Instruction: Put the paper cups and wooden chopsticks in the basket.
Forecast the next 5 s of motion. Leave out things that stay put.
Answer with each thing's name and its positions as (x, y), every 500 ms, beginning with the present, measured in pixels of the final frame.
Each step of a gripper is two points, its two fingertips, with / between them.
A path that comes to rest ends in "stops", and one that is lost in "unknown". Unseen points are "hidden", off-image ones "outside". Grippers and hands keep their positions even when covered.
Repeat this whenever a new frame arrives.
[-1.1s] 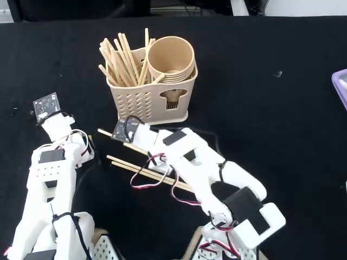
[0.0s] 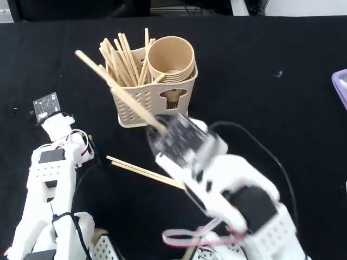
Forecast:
wooden chopstick: (126, 96) (97, 59) (120, 28) (119, 44) (117, 60) (117, 73) stops
wooden chopstick: (153, 122) (121, 93) (124, 48) (123, 58) (123, 68) (123, 76) stops
wooden chopstick: (152, 173) (152, 173) (152, 173) (152, 173) (152, 173) (152, 173) (152, 174) (151, 163) (144, 107) (134, 55) (119, 35)
wooden chopstick: (156, 178) (156, 178) (156, 178) (156, 178) (156, 178) (156, 178) (156, 178) (154, 168) (146, 117) (136, 69) (122, 51)
right gripper: (150, 125)/(155, 119) (107, 82)/(117, 74) (114, 35)/(125, 29) (125, 77)/(136, 67) (135, 118)/(147, 106) (145, 164)/(156, 148) (148, 172)/(155, 162) (150, 169)/(153, 163) (144, 124)/(152, 119) (134, 80)/(145, 75) (117, 54)/(126, 49)

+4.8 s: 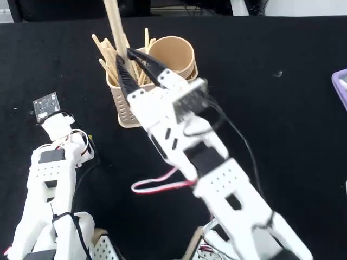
wooden chopstick: (120, 34) (117, 37) (112, 41) (111, 42) (112, 42) stops
wooden chopstick: (121, 47) (122, 57) (118, 66) (115, 69) stops
left gripper: (73, 136)/(82, 134) (73, 136)/(82, 134) (73, 136)/(82, 134) (70, 138)/(79, 135) (65, 141)/(74, 138) (61, 143)/(69, 140) (71, 149)/(80, 148) (92, 158)/(100, 160) (93, 168)/(101, 170) (90, 177)/(97, 177) (90, 178)/(97, 178)
right gripper: (118, 55)/(127, 49) (117, 52)/(125, 47) (121, 51)/(135, 42) (137, 72)/(151, 62) (159, 108)/(171, 100) (182, 143)/(190, 139) (191, 157)/(197, 153) (190, 156)/(197, 152) (198, 166)/(205, 163) (205, 177)/(212, 174) (205, 177)/(212, 174)

